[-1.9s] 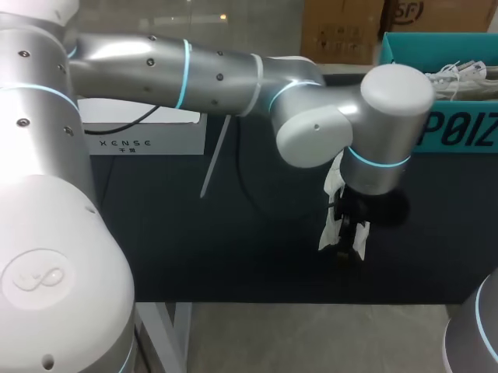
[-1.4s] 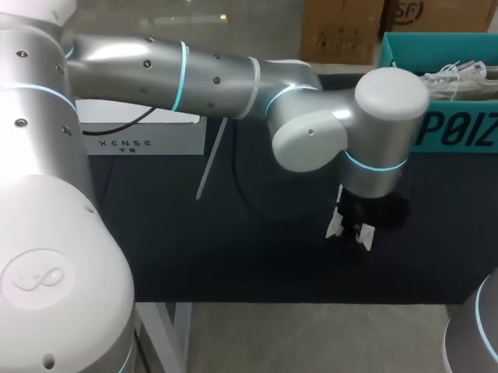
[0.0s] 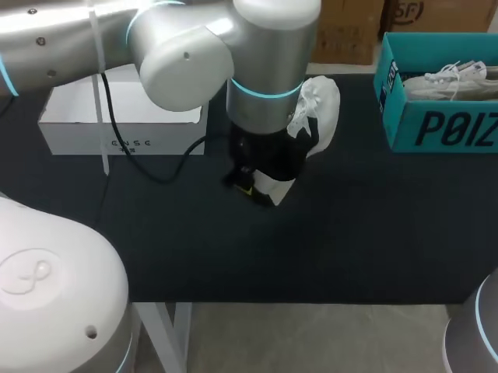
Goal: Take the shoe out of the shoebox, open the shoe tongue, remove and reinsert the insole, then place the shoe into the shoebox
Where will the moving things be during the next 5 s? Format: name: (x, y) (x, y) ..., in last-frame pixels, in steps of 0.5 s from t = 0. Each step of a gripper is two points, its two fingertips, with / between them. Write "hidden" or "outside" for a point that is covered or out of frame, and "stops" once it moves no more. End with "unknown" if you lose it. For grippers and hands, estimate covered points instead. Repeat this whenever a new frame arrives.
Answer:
white sneaker with black logo: (293, 140) (279, 137) (252, 132) (222, 128) (198, 124) (198, 125) (198, 125) (187, 104) (169, 76) (150, 78) (131, 80)
robot's left gripper: (249, 187)/(246, 191) (238, 183)/(235, 186) (177, 165)/(171, 167) (133, 166)/(128, 169) (131, 167)/(126, 170) (130, 167)/(126, 170) (130, 167)/(126, 170) (130, 166)/(126, 170) (94, 97)/(89, 100) (69, 76)/(64, 78) (57, 91)/(51, 91)

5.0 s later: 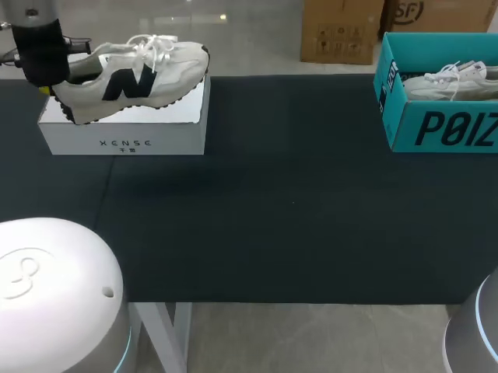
white sneaker with black logo: (131, 80) (129, 85) (127, 88) (124, 90) (122, 91) (119, 93) (115, 87) (116, 79) (129, 99) (126, 108) (126, 110)
robot's left gripper: (57, 91)/(51, 91) (55, 95)/(50, 95) (61, 92)/(55, 92) (54, 90)/(49, 90) (19, 76)/(14, 75) (40, 72)/(35, 71) (58, 81)/(53, 80) (54, 77)/(50, 76) (70, 97)/(65, 96) (66, 109)/(62, 108) (66, 109)/(61, 108)

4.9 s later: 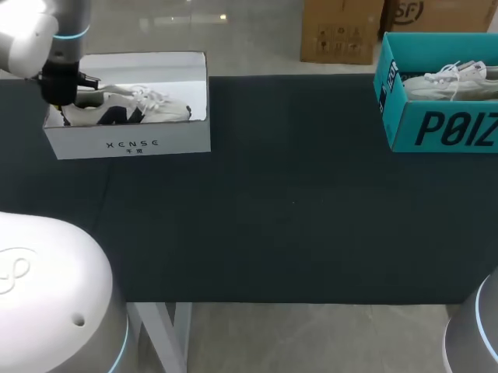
robot's left gripper: (64, 108)/(59, 107) (72, 114)/(68, 113) (77, 115)/(67, 114) (88, 91)/(51, 90) (113, 77)/(74, 78) (134, 66)/(93, 65) stops
robot's right gripper: outside outside outside outside outside outside outside (483, 124)/outside (479, 91)/outside (475, 86)/outside (489, 75)/outside

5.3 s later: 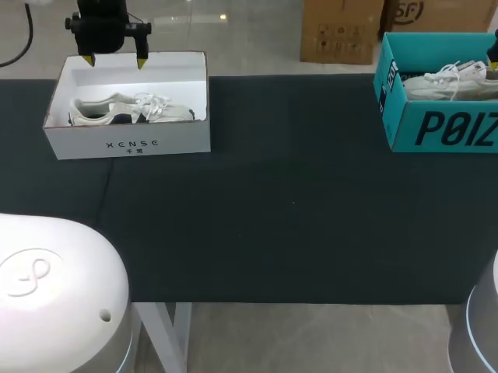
plain white sneaker: (461, 88) (461, 88) (461, 88) (461, 88) (461, 88) (461, 88) (461, 88) (464, 75) (468, 58) (475, 35) (466, 34)
robot's right gripper: (492, 68)/outside (494, 63)/outside (495, 65)/outside (494, 69)/outside (496, 70)/outside (492, 74)/outside (494, 75)/outside outside outside outside outside

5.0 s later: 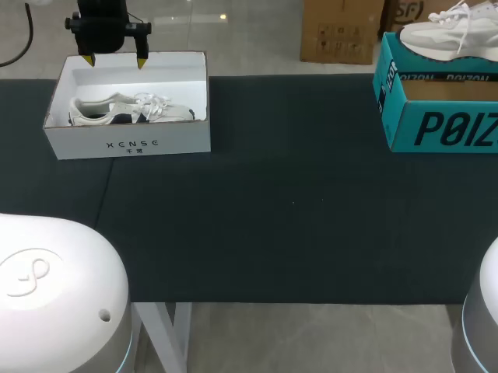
plain white sneaker: (466, 34) (464, 47) (462, 60) (432, 94) (396, 134) (363, 168) (341, 181) (332, 178) (323, 183) (319, 185) (318, 183)
robot's right gripper: outside outside outside outside (476, 115)/(482, 113) (432, 147)/(437, 145) (404, 164)/(409, 162) (396, 159)/(401, 158) (379, 164)/(383, 163) (374, 169)/(380, 167) (363, 158)/(397, 152)

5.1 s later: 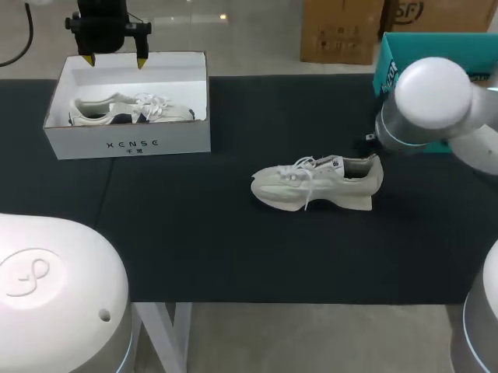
robot's right gripper: (363, 154)/(401, 148) (382, 161)/(415, 143) (427, 172)/(445, 142) (453, 185)/(448, 148) (448, 183)/(443, 150) (437, 187)/(428, 152) (424, 195)/(419, 159) (413, 203)/(408, 169) (398, 202)/(394, 171) (385, 200)/(382, 170) (381, 203)/(379, 174)

